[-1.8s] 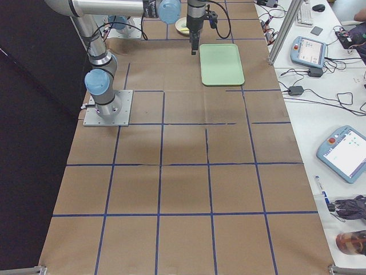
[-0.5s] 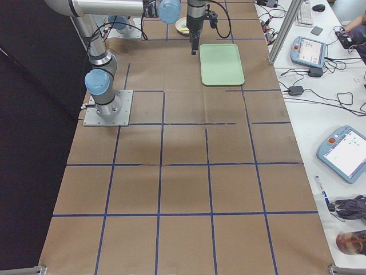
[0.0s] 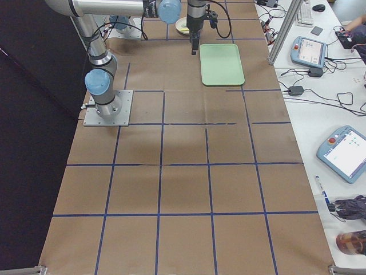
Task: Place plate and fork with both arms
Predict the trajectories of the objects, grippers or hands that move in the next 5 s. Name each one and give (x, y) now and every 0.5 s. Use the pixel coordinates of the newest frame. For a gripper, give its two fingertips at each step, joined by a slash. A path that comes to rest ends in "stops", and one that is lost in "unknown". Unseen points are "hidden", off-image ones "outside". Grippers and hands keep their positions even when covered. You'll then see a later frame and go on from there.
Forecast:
white round plate: (189, 26) (189, 26) (189, 26) (189, 26) (189, 26) (189, 26) (188, 26) (188, 26) (187, 26) (189, 26) (196, 29)
yellow plastic fork: (190, 29) (190, 29) (190, 29) (190, 29) (190, 29) (190, 29) (190, 29) (189, 29) (188, 30) (190, 30) (197, 33)
pale green spoon: (190, 25) (190, 25) (190, 25) (190, 25) (190, 25) (190, 25) (190, 25) (190, 25) (189, 25) (191, 25) (199, 28)
robot's left gripper: outside/(193, 2) outside/(193, 3) (195, 6)/(194, 11) (194, 12)/(192, 17) (191, 15)/(189, 18) (189, 17)/(189, 19) (188, 18)/(188, 19) (188, 19)/(188, 19) (188, 18)/(188, 18) (189, 17)/(189, 17) (196, 20)/(196, 20)

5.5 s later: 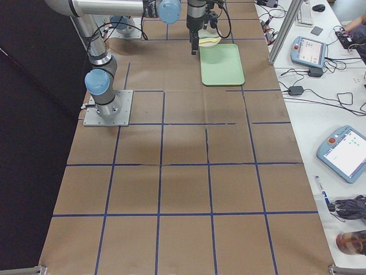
white round plate: (207, 37) (215, 49) (220, 57) (219, 59) (219, 60) stops
yellow plastic fork: (208, 41) (216, 53) (221, 61) (220, 63) (219, 64) stops
pale green spoon: (209, 36) (217, 48) (222, 56) (221, 58) (220, 59) stops
robot's left gripper: (205, 29)/(205, 29) (215, 41)/(215, 41) (217, 47)/(217, 47) (216, 49)/(217, 49) (215, 50)/(215, 50) (215, 49)/(216, 51) (216, 34)/(216, 39) (207, 7)/(207, 14) outside/(197, 2) outside outside
robot's right gripper: (192, 43)/(193, 54) (192, 43)/(193, 54) (192, 43)/(193, 54) (192, 43)/(193, 54) (192, 43)/(193, 54) (192, 43)/(193, 55) (192, 43)/(193, 55) (193, 43)/(194, 55) (200, 42)/(201, 54) (212, 38)/(214, 49) (219, 40)/(221, 50)

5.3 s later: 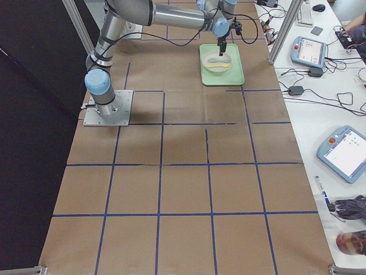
yellow plastic fork: (218, 66) (218, 66) (218, 66) (218, 66) (218, 66) (218, 66) (219, 65) (220, 66) (219, 73) (219, 78) (220, 80)
robot's right gripper: (219, 46)/(220, 56) (220, 55)/(221, 62) (218, 61)/(219, 66) (217, 63)/(218, 68) (217, 64)/(218, 68) (217, 66)/(218, 68) (218, 65)/(218, 66) (219, 60)/(219, 62) (218, 71)/(219, 72) (218, 78)/(218, 80) (220, 76)/(220, 81)

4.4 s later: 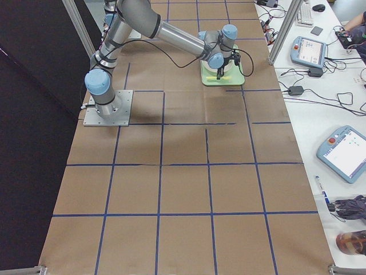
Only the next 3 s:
robot's right gripper: (218, 77)/(218, 79) (220, 78)/(220, 80) (221, 68)/(222, 77) (212, 55)/(214, 66) (195, 43)/(197, 54) (190, 43)/(191, 55) (190, 43)/(190, 54)

